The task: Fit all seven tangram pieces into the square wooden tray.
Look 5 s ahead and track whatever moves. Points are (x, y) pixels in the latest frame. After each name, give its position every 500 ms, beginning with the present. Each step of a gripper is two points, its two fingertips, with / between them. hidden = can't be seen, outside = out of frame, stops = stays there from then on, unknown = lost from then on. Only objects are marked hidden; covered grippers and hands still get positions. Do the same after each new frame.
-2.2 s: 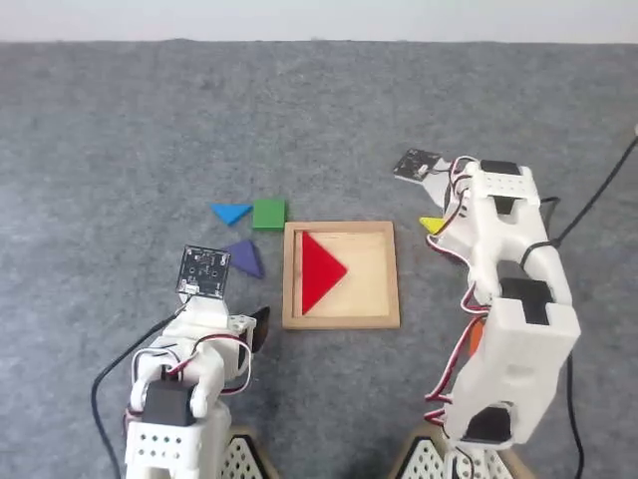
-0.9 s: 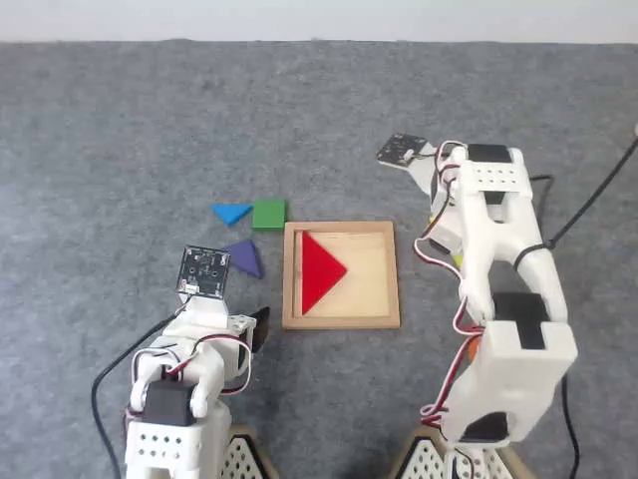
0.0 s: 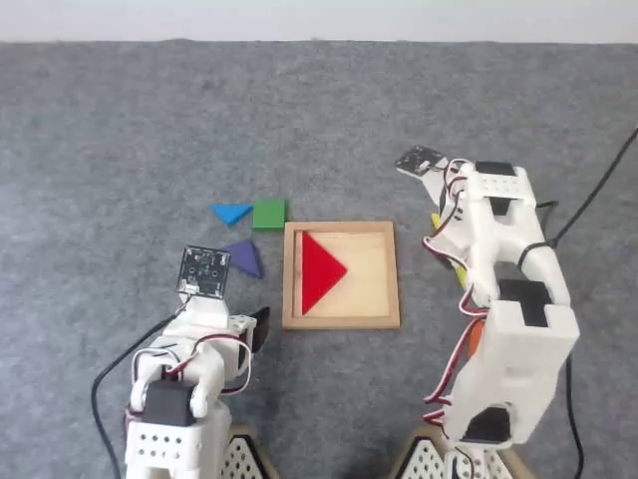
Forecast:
large yellow triangle: (466, 246) (468, 249) (468, 250) (469, 250) (471, 251) (472, 254) (426, 248) (395, 246) (378, 248) (369, 256) (359, 276)
right gripper: (453, 254)/(486, 232) (451, 254)/(489, 237) (450, 254)/(491, 242) (450, 253)/(492, 244) (452, 254)/(494, 246) (453, 257)/(494, 248) (409, 254)/(448, 238) (380, 256)/(415, 233) (363, 259)/(395, 233) (357, 267)/(386, 239) (353, 287)/(372, 256)

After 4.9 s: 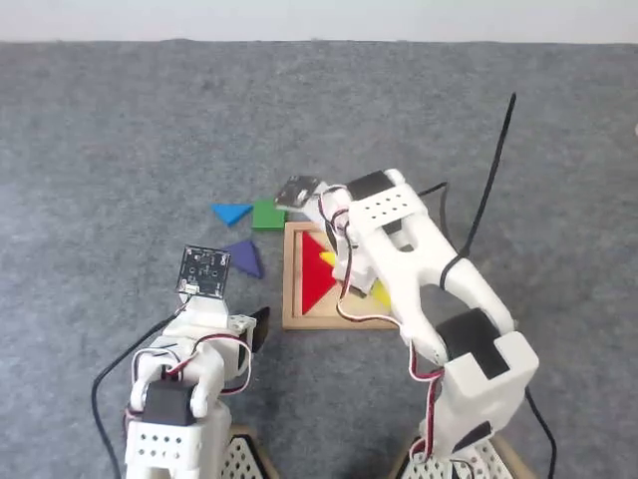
large yellow triangle: (362, 272) (349, 289) (346, 297) (344, 300) (341, 305) (338, 309) (333, 310) stops
orange parallelogram: hidden hidden hidden hidden hidden hidden hidden (482, 349) (482, 349) (484, 354) (487, 361)
right gripper: (355, 283)/(377, 252) (347, 302)/(355, 268) (346, 310)/(349, 276) (345, 313)/(347, 277) (350, 308)/(355, 271) (355, 302)/(364, 264) (358, 301)/(372, 266) (398, 296)/(423, 270) (471, 322)/(505, 313) (485, 345)/(519, 345) (476, 355)/(509, 351)

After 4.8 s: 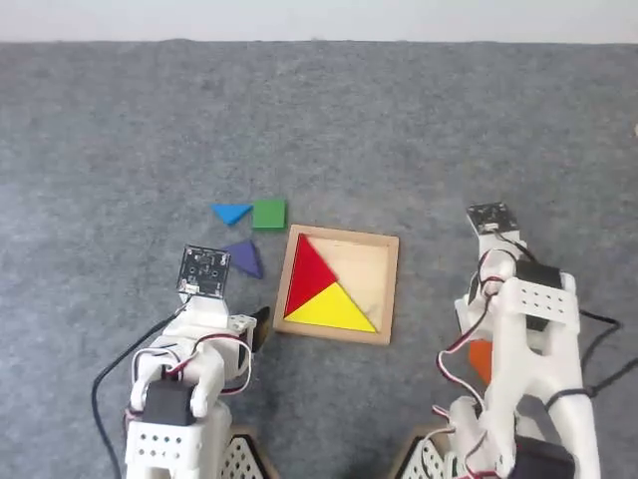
orange parallelogram: (487, 360) (487, 363) (489, 365) hidden (477, 366) hidden (490, 297) hidden (497, 297) stops
right gripper: (476, 353)/(509, 349) (476, 357)/(508, 353) (474, 361)/(507, 357) (467, 370)/(496, 361) (465, 370)/(492, 360) (469, 320)/(495, 316) (470, 299)/(496, 295) (464, 303)/(490, 297) (476, 298)/(502, 295) (481, 294)/(508, 294) (482, 295)/(510, 296)

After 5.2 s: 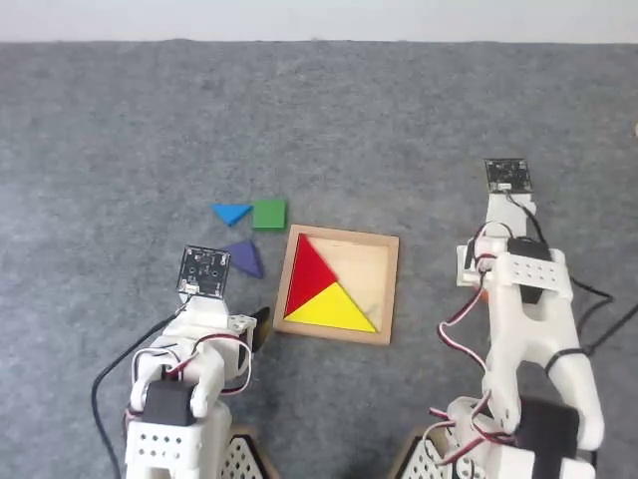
orange parallelogram: (497, 294) hidden hidden hidden (465, 288) (459, 285) (448, 287) (419, 289) (372, 266) hidden hidden
right gripper: (482, 296)/(510, 297) (466, 301)/(495, 297) (450, 306)/(481, 297) (441, 303)/(473, 293) (441, 286)/(477, 282) (442, 285)/(473, 279) (435, 288)/(461, 281) (397, 295)/(421, 283) (365, 287)/(387, 269) (345, 273)/(362, 251) (333, 268)/(344, 243)

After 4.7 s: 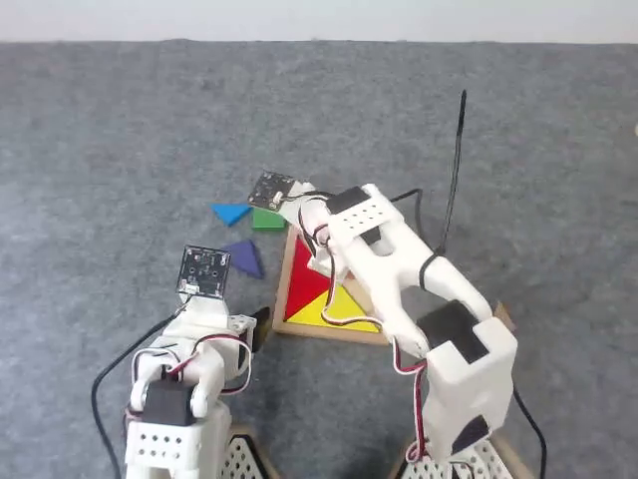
right gripper: (337, 269)/(351, 245) (330, 267)/(340, 242) (329, 266)/(337, 239) (328, 265)/(334, 236) (398, 254)/(417, 228) (481, 300)/(511, 293) (486, 321)/(518, 319) (483, 323)/(516, 325) (487, 314)/(519, 319) (492, 310)/(520, 315) (494, 306)/(518, 311)

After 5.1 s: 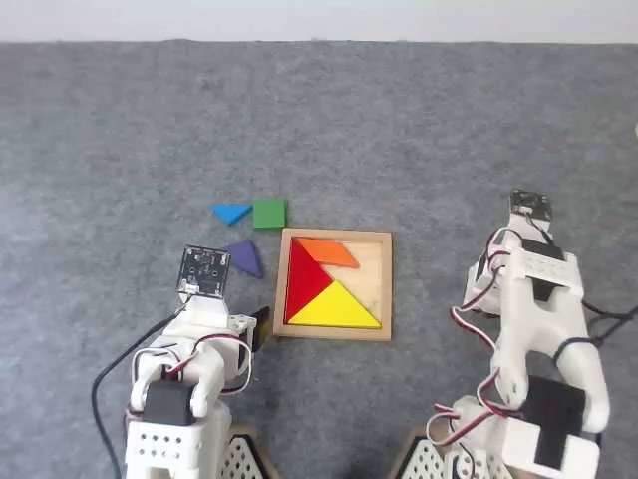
right gripper: (493, 305)/(517, 310) (492, 298)/(516, 301) (482, 292)/(506, 292) (487, 291)/(511, 292) (487, 289)/(512, 289) (483, 292)/(509, 286) (485, 294)/(509, 285) (466, 289)/(488, 279) (415, 276)/(436, 265) (377, 280)/(396, 267) (359, 286)/(376, 270)

